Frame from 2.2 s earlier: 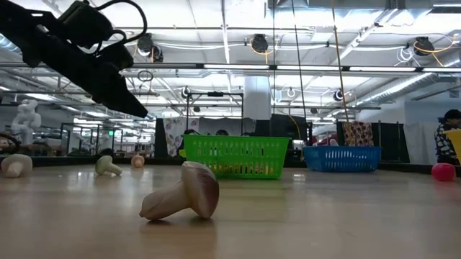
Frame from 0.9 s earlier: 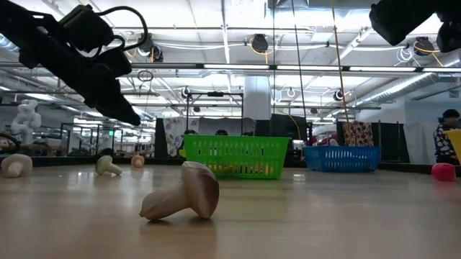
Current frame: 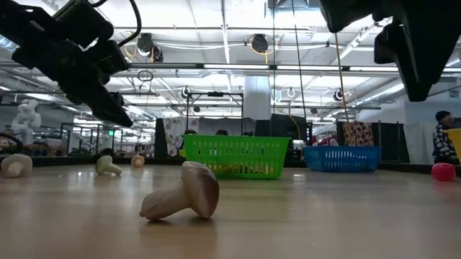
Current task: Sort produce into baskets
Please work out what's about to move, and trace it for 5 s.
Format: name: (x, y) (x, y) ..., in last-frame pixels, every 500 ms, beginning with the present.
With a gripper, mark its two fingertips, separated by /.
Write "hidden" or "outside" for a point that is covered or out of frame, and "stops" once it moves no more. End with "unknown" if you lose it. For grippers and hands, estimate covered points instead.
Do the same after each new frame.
pale green-capped toy mushroom: (108, 165) (109, 165) (111, 165) (112, 165) (124, 127) (139, 64) (138, 53) (141, 50) (144, 51) (150, 49) (318, 32)
robot's left gripper: (129, 125)/(118, 114) (107, 166)/(92, 163) (115, 173)/(100, 175) (115, 176)/(101, 178) (123, 164)/(116, 163) (142, 65)/(125, 52) (145, 62)/(127, 50) (150, 55)/(133, 42) (152, 57)/(137, 45) (152, 68)/(119, 50) (94, 107)/(52, 80)
robot's right gripper: (430, 87)/(420, 102) (406, 69)/(399, 93) (393, 73)/(387, 95) (388, 75)/(383, 96) (291, 61)/(291, 76) (158, 24)/(160, 19) (147, 41)/(149, 30) (147, 43)/(148, 35) (148, 41)/(148, 40) (156, 36)/(156, 36) (312, 21)/(312, 21)

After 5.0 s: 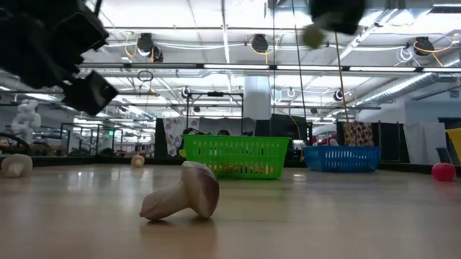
robot's left gripper: (94, 107)/(52, 80) (71, 124)/(23, 100) (75, 120)/(36, 100) outside outside outside outside outside outside outside outside
robot's right gripper: (312, 21)/(312, 21) outside outside outside/(432, 5) outside/(352, 3) outside/(343, 8) outside/(338, 10) outside/(326, 16) outside outside outside

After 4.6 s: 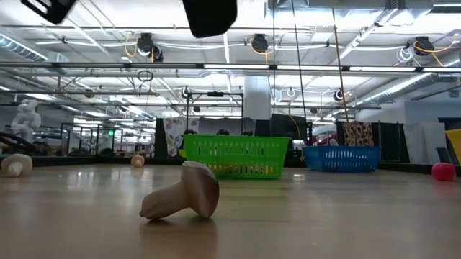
cream toy mushroom: hidden hidden (43, 1) hidden (118, 3) (141, 7) (143, 9) (145, 13) (147, 16) (146, 19) (209, 18)
robot's left gripper: outside outside outside outside outside (161, 6)/outside (160, 7)/outside (167, 12)/(166, 1) (169, 13)/(168, 2) (170, 16)/outside outside
robot's right gripper: outside outside outside (124, 13)/outside (140, 14)/(149, 1) (159, 22)/(168, 11) (167, 28)/(176, 17) (166, 26)/(176, 15) (168, 26)/(175, 18) (164, 22)/(164, 21) (181, 40)/(181, 40)

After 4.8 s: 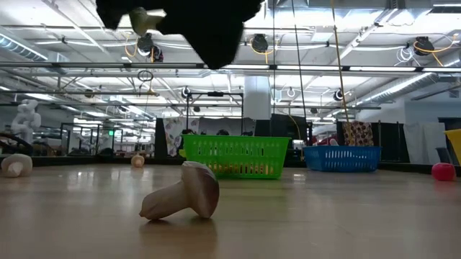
cream toy mushroom: (145, 21) (304, 12) (430, 6) hidden hidden hidden hidden hidden hidden hidden hidden
robot's left gripper: (167, 4)/outside (131, 14)/outside (132, 30)/(132, 19) (132, 29)/(131, 16) (130, 31)/(126, 17) (111, 31)/(94, 9) (29, 112)/outside outside outside outside outside
robot's right gripper: (167, 26)/(167, 26) (244, 35)/(244, 35) outside outside outside outside outside (155, 7)/(156, 17) (154, 10)/(156, 19) (153, 21)/(156, 30) (153, 21)/(156, 30)

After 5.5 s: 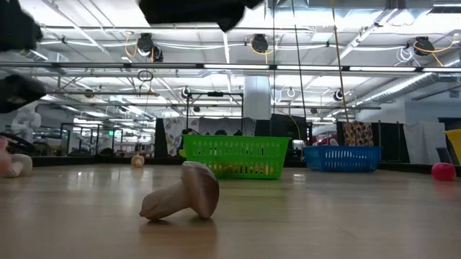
red-capped toy mushroom: (2, 156) (53, 52) (65, 51) (75, 51) (106, 51) (244, 37) (383, 24) hidden hidden hidden hidden
robot's left gripper: outside (42, 67)/(16, 58) (57, 65)/(35, 56) (68, 62)/(47, 54) (73, 64)/(54, 56) (94, 70)/(46, 54) (107, 24)/outside outside (151, 15)/outside (146, 11)/outside (145, 14)/outside
robot's right gripper: (145, 11)/(149, 21) outside (60, 8)/(74, 16) (63, 20)/(76, 31) (73, 36)/(81, 42) (104, 43)/(104, 43) (335, 32)/(335, 32) outside outside outside outside

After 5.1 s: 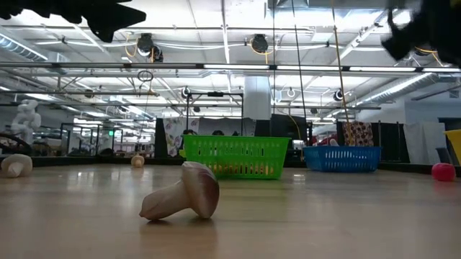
robot's left gripper: (145, 15)/outside (144, 18)/outside (143, 21)/(129, 2) (143, 21)/(129, 2) (142, 24)/(128, 5) (142, 24)/(128, 5) (141, 29)/(127, 9) (141, 28)/(127, 9) (141, 33)/(130, 16) (128, 82)/(132, 80) (128, 86)/(132, 84)
robot's right gripper: outside outside outside outside outside (377, 52)/(377, 56) outside outside outside (319, 85)/(327, 93) (220, 116)/(227, 121)

